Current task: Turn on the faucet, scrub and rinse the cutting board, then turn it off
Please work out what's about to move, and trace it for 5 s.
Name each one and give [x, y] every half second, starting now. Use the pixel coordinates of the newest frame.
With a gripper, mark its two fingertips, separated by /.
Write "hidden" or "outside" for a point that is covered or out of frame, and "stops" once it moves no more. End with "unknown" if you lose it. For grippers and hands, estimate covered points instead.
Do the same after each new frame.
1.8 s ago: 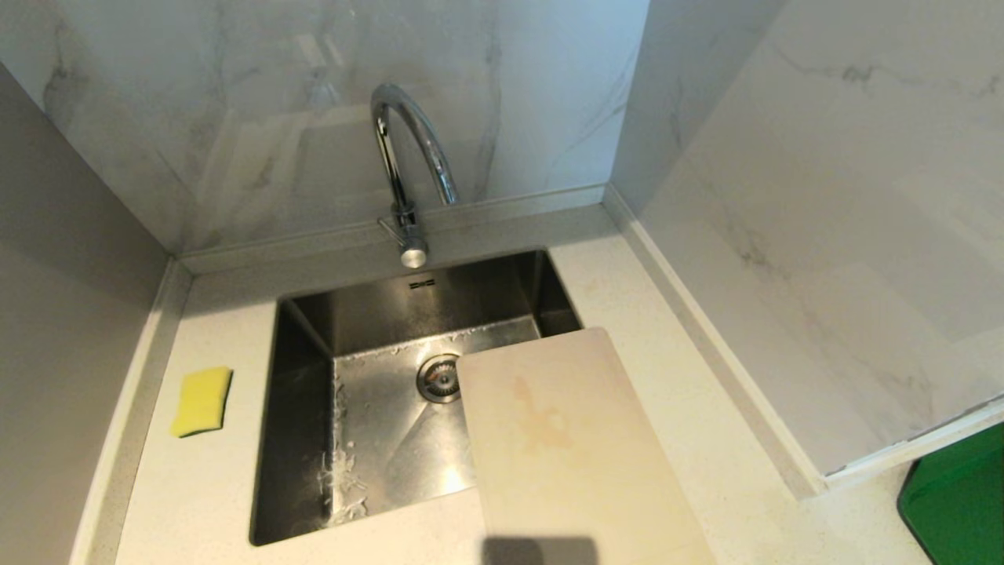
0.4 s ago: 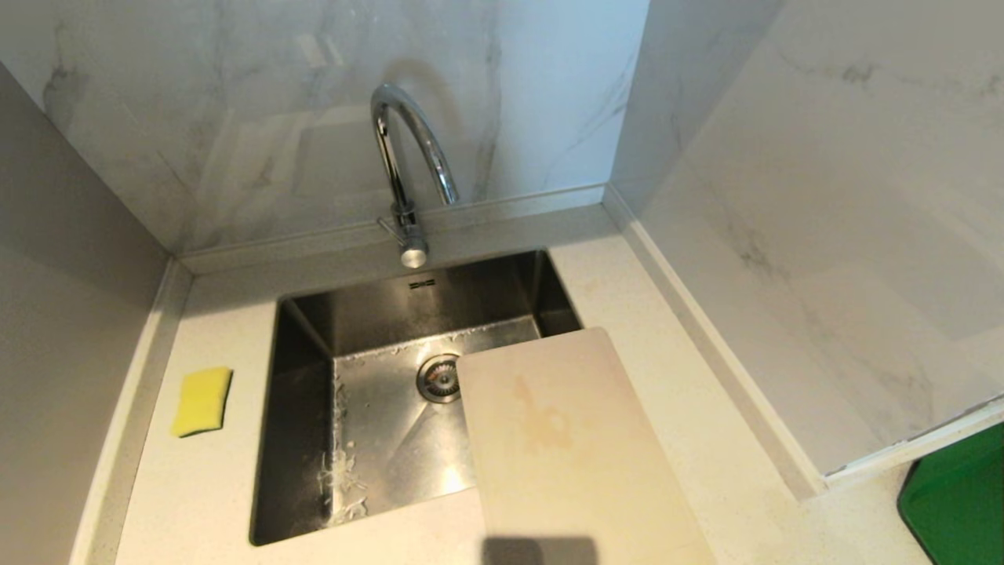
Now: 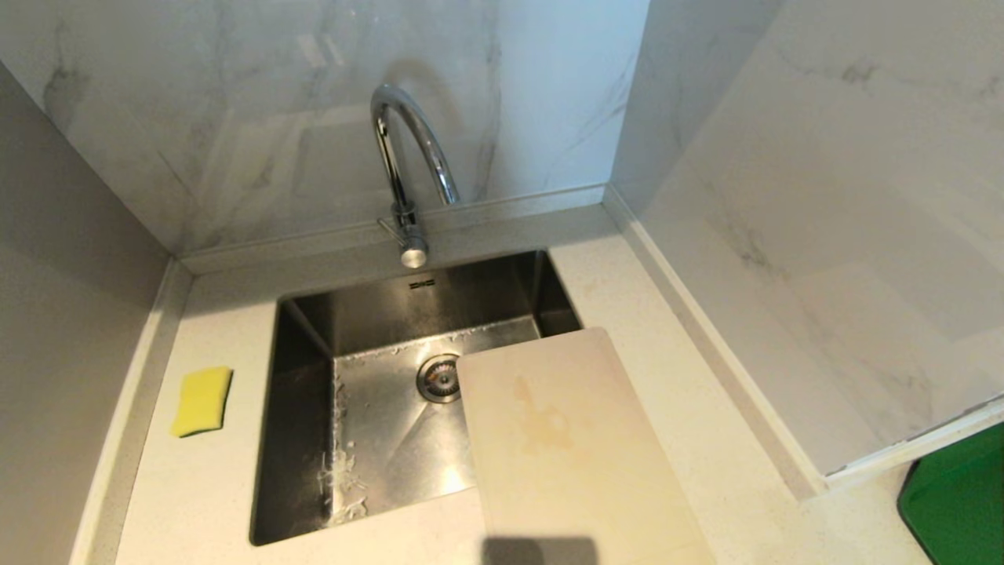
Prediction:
robot's left gripper: outside outside [120, 442]/[122, 442] [265, 330]/[266, 330] [311, 279]/[313, 279] [353, 251]/[354, 251] [357, 243]/[358, 242] [361, 219]/[362, 219] [365, 213]/[366, 212] [373, 215]/[374, 214] [375, 212]/[376, 211]

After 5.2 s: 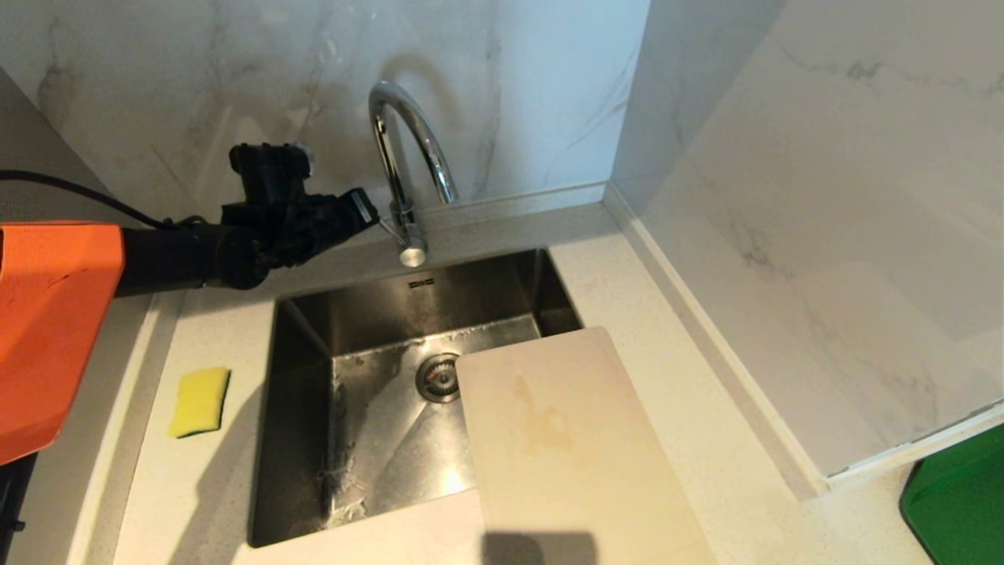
robot's left gripper: [376, 213]/[377, 212] [383, 217]/[384, 217] [388, 228]/[389, 227] [386, 231]/[387, 230] [353, 242]/[354, 242] [257, 312]/[258, 312] [159, 388]/[162, 388] [115, 423]/[174, 417] [127, 437]/[205, 428] [132, 439]/[213, 425] [138, 441]/[220, 426]

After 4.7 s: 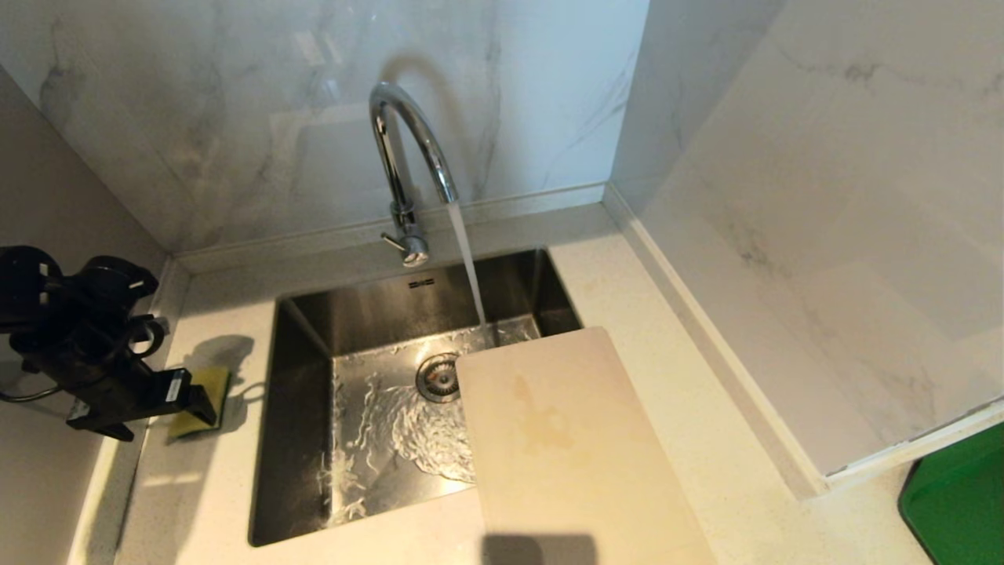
yellow and green sponge: [201, 402] [201, 402] [201, 402] [201, 402] [203, 400] [208, 394] [174, 366] [131, 346] [89, 374] [63, 436] [57, 518]
robot's left gripper: [132, 440]/[214, 425] [150, 440]/[229, 424] [165, 428]/[240, 412] [171, 421]/[244, 407] [184, 413]/[241, 402] [214, 408]/[216, 408] [189, 381]/[192, 380] [143, 351]/[146, 351] [108, 383]/[111, 383] [76, 439]/[79, 440] [82, 530]/[85, 531]

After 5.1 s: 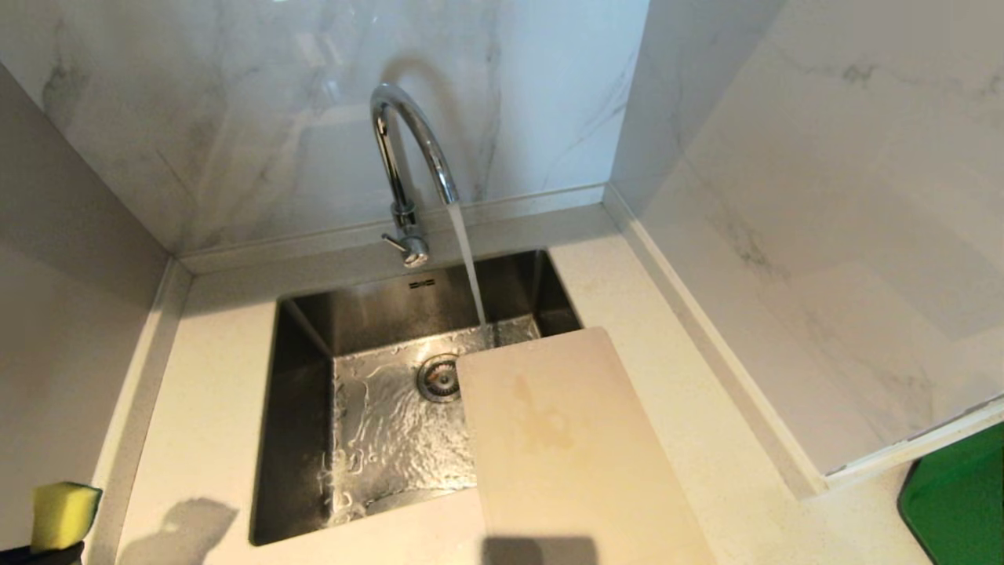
chrome faucet handle: [405, 248] [405, 248] [405, 248] [405, 248] [405, 248] [405, 248] [405, 248] [405, 248] [411, 235] [419, 207] [423, 189]
yellow and green sponge: [58, 541] [44, 562] hidden hidden hidden hidden hidden hidden hidden hidden hidden
beige cutting board: [569, 460] [569, 460] [569, 460] [569, 460] [569, 460] [569, 460] [569, 460] [569, 460] [569, 441] [568, 396] [566, 367]
robot's left gripper: [83, 553]/[87, 554] outside outside outside outside stops

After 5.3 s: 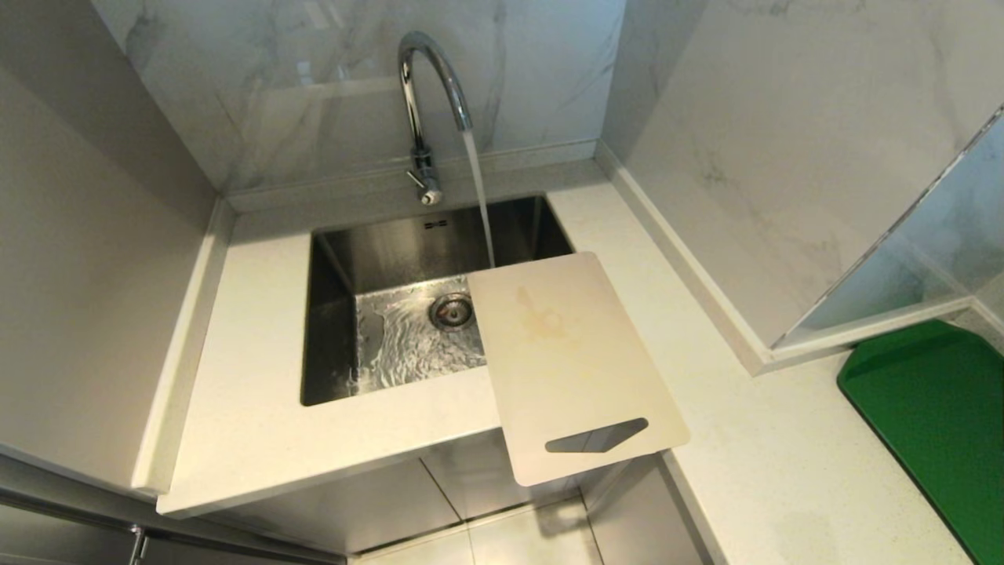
robot's right gripper: outside outside outside [835, 465]/[836, 468] [719, 446]/[720, 449] [667, 440]/[687, 481] [630, 441]/[666, 509] [617, 450]/[659, 526] [609, 449]/[652, 526] [602, 442]/[643, 517] [609, 441]/[654, 510]

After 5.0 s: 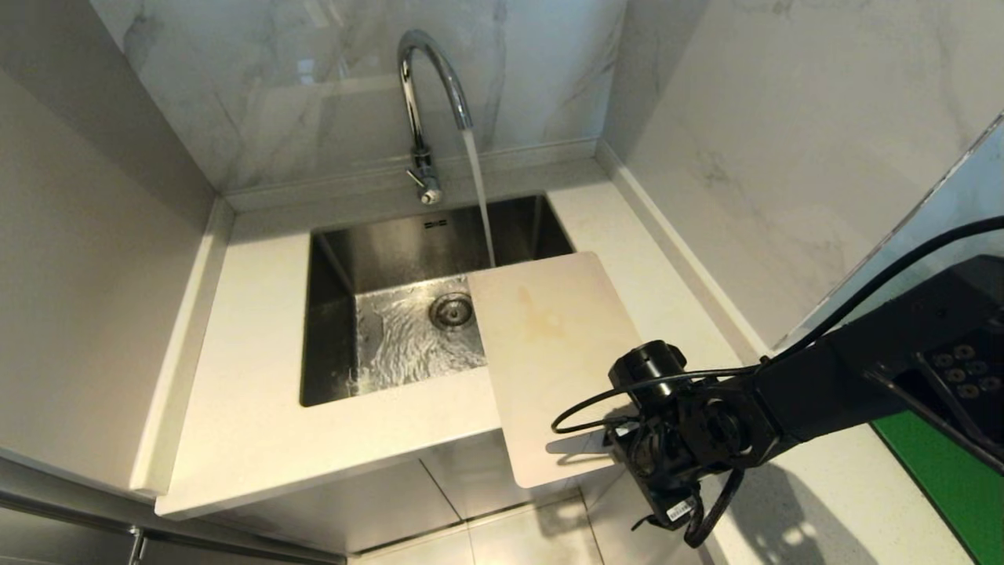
beige cutting board: [566, 364] [566, 364] [566, 364] [568, 368] [569, 374] [574, 373] [569, 382] [565, 370] [584, 322] [612, 272] [642, 224]
robot's right gripper: [609, 441]/[654, 510] [608, 441]/[653, 508] [603, 440]/[644, 502] [614, 459]/[629, 481] [617, 466]/[626, 478] [628, 449]/[637, 461] [650, 430]/[658, 441] [658, 377]/[668, 385] [665, 297]/[675, 303] [681, 215]/[686, 217] [690, 158]/[695, 160]

